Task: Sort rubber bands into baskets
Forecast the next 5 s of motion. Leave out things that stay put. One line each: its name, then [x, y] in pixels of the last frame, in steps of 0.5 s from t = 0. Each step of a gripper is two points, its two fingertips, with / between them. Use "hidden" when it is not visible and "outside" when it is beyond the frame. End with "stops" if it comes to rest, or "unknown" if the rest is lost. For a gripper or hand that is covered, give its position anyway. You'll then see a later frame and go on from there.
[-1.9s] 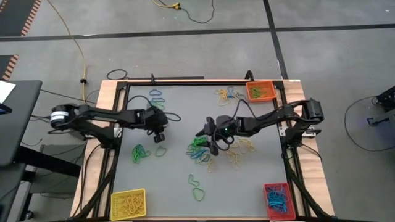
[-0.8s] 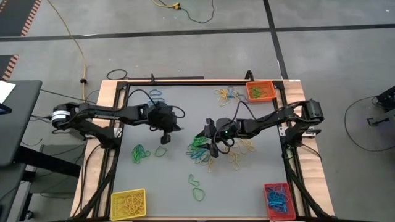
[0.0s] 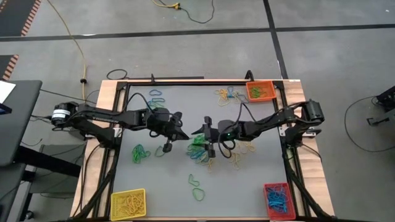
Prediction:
green rubber band: [160, 151] [160, 151] [160, 151] [160, 151] [160, 151] [160, 151] [160, 151] [160, 151] hidden [162, 150] [170, 143]
robot's left gripper: [189, 139]/[189, 139] [189, 140]/[189, 140] [189, 138]/[189, 138] [189, 128]/[189, 133] [185, 128]/[184, 135] [179, 132]/[179, 138] [179, 132]/[179, 139] [178, 135]/[178, 141] [171, 141]/[171, 148] [158, 144]/[159, 150] [159, 148]/[159, 148]
robot's right gripper: [192, 145]/[192, 134] [191, 140]/[191, 136] [191, 136]/[191, 136] [195, 126]/[195, 126] [219, 98]/[219, 98] [249, 83]/[249, 83] [262, 85]/[263, 85] [262, 90]/[268, 86] [254, 90]/[261, 86] [242, 96]/[248, 91] [238, 99]/[244, 93]

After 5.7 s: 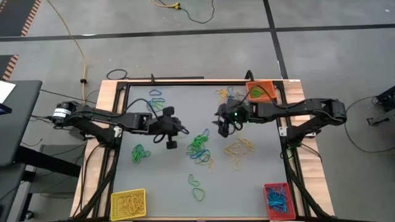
green rubber band: [181, 134] [190, 127] [193, 128] [196, 129] [201, 130] hidden hidden hidden hidden hidden hidden
robot's left gripper: [184, 128]/[184, 128] [193, 122]/[193, 122] [196, 122]/[196, 122] [195, 122]/[195, 122] [193, 122]/[193, 125] [191, 132]/[191, 139] [191, 137]/[190, 144] stops
robot's right gripper: [212, 122]/[215, 115] [199, 133]/[200, 125] [192, 134]/[192, 127] [193, 129]/[193, 129] [205, 120]/[205, 120] [236, 94]/[236, 94] [255, 88]/[255, 88] [260, 93]/[261, 92] [257, 94]/[263, 91] [256, 92]/[262, 89] [241, 92]/[247, 87]

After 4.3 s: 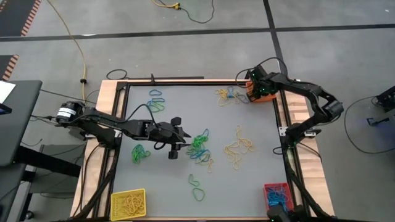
green rubber band: [144, 154] [144, 154] [144, 154] [144, 154] [144, 154] hidden hidden hidden [141, 158] [155, 155] [179, 151]
robot's left gripper: [191, 138]/[190, 145] [191, 137]/[190, 144] [185, 139]/[185, 145] [175, 140]/[175, 147] [160, 148]/[161, 154] [153, 154]/[154, 160] [145, 152]/[146, 158] [147, 151]/[148, 156] [147, 152]/[148, 156] [155, 148]/[155, 148] [183, 145]/[183, 145]
robot's right gripper: [257, 94]/[264, 91] [250, 87]/[257, 83] [230, 111]/[233, 104] [224, 138]/[224, 130] [218, 149]/[217, 140] [215, 149]/[214, 140] stops

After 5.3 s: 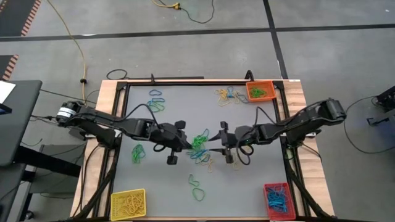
green rubber band: [193, 149] [198, 150] [201, 153] [201, 152] [201, 151] [204, 139] hidden hidden hidden hidden hidden
robot's left gripper: [192, 148]/[192, 148] [197, 150]/[197, 150] [201, 152]/[201, 152] [201, 151]/[201, 151] [201, 149]/[201, 149] [201, 139]/[200, 145] [197, 134]/[197, 142] [197, 137]/[196, 145] [196, 139]/[195, 147] [195, 143]/[195, 150] [195, 143]/[195, 150]
robot's right gripper: [209, 150]/[208, 141] [202, 150]/[201, 141] [203, 154]/[201, 144] [203, 152]/[202, 146] [202, 149]/[202, 149] [205, 135]/[205, 135] [223, 108]/[223, 108] [253, 86]/[253, 86] [259, 85]/[260, 85] [261, 87]/[262, 87] [259, 89]/[264, 86]

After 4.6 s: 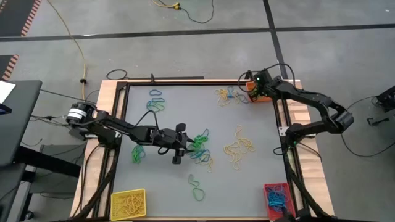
green rubber band: [193, 181] [193, 181] [193, 181] [193, 181] [193, 181] [193, 181] [193, 181] [194, 180] [195, 178] [198, 173] [208, 157]
robot's left gripper: [195, 143]/[195, 150] [195, 143]/[195, 150] [195, 143]/[195, 150] [195, 143]/[194, 151] [193, 152]/[191, 160] [191, 163]/[188, 170] [194, 172]/[190, 179] [194, 174]/[191, 180] [191, 177]/[191, 177] [197, 165]/[197, 165] [208, 146]/[208, 146]
robot's right gripper: [261, 88]/[262, 87] [258, 89]/[264, 86] [252, 87]/[260, 83] [229, 105]/[233, 99] [218, 130]/[219, 122] [218, 141]/[217, 131] [218, 147]/[217, 137] [218, 147]/[217, 138] [218, 147]/[217, 138] [219, 151]/[217, 141] [212, 153]/[211, 143]

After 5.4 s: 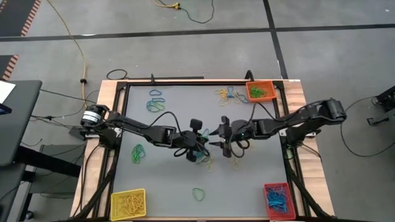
green rubber band: [208, 145] [207, 143] [207, 142] [210, 134] [215, 121] hidden hidden hidden hidden hidden hidden
robot's left gripper: [208, 140]/[208, 140] [208, 137]/[208, 137] [206, 136]/[206, 136] [207, 135]/[206, 137] [203, 126]/[204, 132] [203, 139]/[203, 145] [202, 151]/[201, 157] stops
robot's right gripper: [209, 145]/[209, 136] [207, 143]/[208, 135] [208, 139]/[208, 139] [208, 137]/[208, 137] [216, 122]/[216, 122] [243, 95]/[243, 95] [259, 91]/[259, 91] [264, 90]/[265, 90] [263, 92]/[267, 89] [253, 88]/[261, 84] [231, 108]/[235, 102]

